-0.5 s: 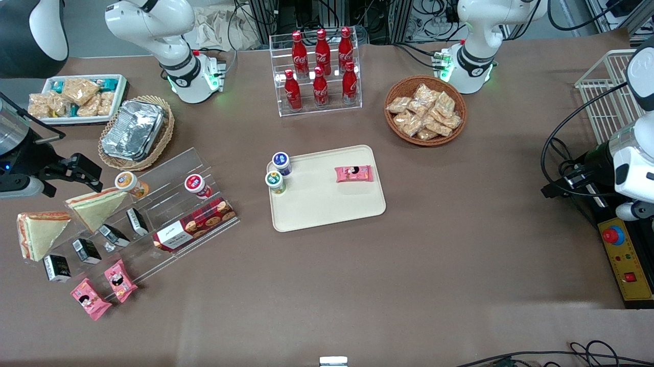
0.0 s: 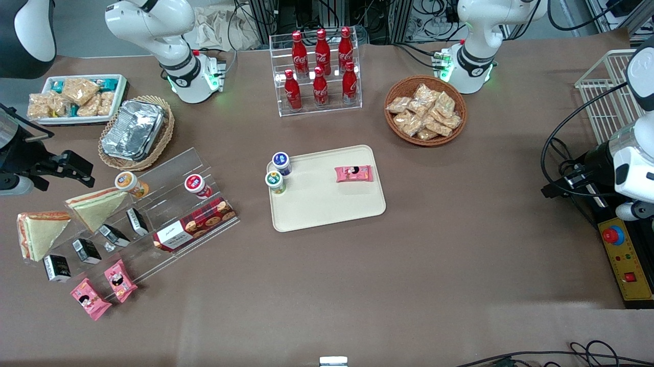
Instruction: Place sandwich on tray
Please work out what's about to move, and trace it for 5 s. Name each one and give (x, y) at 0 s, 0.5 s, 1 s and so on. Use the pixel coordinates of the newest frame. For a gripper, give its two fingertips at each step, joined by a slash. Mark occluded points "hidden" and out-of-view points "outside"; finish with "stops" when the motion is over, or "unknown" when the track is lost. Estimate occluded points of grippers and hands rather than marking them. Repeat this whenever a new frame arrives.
wrapped triangular sandwich: (41, 232) (41, 232) (41, 232) (41, 232) (41, 232) (41, 232) (35, 231) (27, 228) (18, 225) (56, 224) (146, 221)
gripper: (50, 186)/(92, 183) (25, 183)/(60, 193) outside/(16, 205) outside/(2, 209) outside/(15, 229) (12, 219)/(36, 232) (22, 222)/(41, 234) (25, 228)/(35, 233) (3, 225)/(9, 227) (37, 223)/(42, 226) (136, 218)/(141, 223)

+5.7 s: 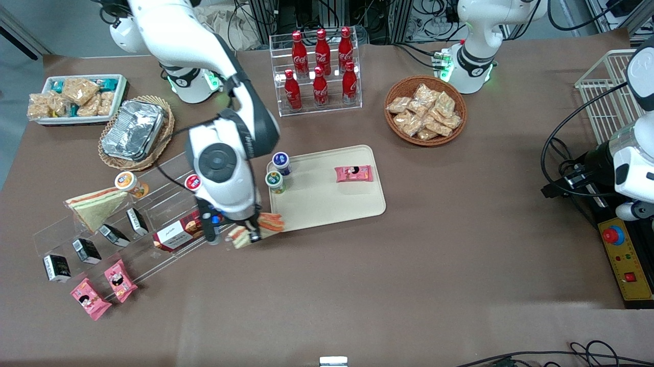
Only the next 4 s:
wrapped triangular sandwich: (256, 229) (295, 217) (319, 208) (323, 204) (327, 200) stops
gripper: (254, 226)/(256, 232) (298, 219)/(299, 225) (329, 197)/(331, 202) (330, 195)/(331, 200) (325, 191)/(330, 210) (326, 186)/(333, 209) (322, 158)/(338, 181) (281, 132)/(309, 148) (217, 129)/(255, 136)

